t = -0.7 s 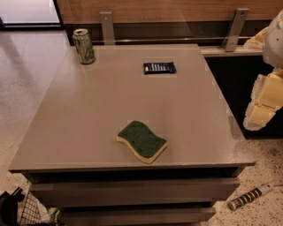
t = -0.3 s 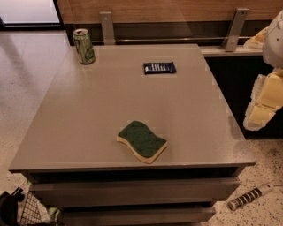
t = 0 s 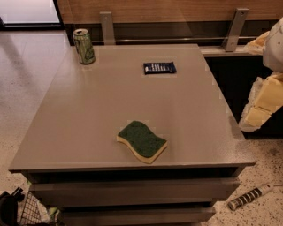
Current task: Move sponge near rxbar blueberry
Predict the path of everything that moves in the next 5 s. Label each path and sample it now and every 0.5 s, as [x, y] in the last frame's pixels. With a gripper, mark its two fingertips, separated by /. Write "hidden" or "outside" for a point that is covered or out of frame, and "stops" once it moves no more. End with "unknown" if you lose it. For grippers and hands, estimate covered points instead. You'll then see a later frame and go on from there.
white robot gripper with yellow fingers: [245, 49]/[244, 128] [239, 67]/[230, 140] [227, 78]/[210, 145] [212, 83]/[191, 148] [200, 86]/[177, 151] [187, 89]/[163, 155] [177, 96]/[153, 161] [169, 105]/[146, 169] [161, 114]/[138, 176] [152, 121]/[134, 165] [147, 126]/[134, 156]

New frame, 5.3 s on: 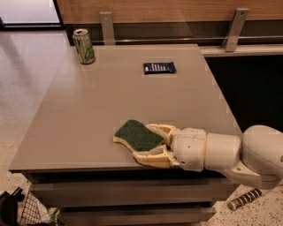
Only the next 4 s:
green and yellow sponge: [138, 139] [140, 135] [152, 123] [176, 95] [191, 78] [194, 67] [192, 63] [190, 66] [189, 66]
white robot gripper with yellow fingers: [146, 126]/[134, 155] [148, 124]/[136, 151] [159, 113]/[147, 137] [184, 87]/[172, 107] [199, 72]/[186, 88] [203, 62]/[189, 76] [202, 58]/[187, 70] [201, 62]/[186, 73] [200, 62]/[185, 74]

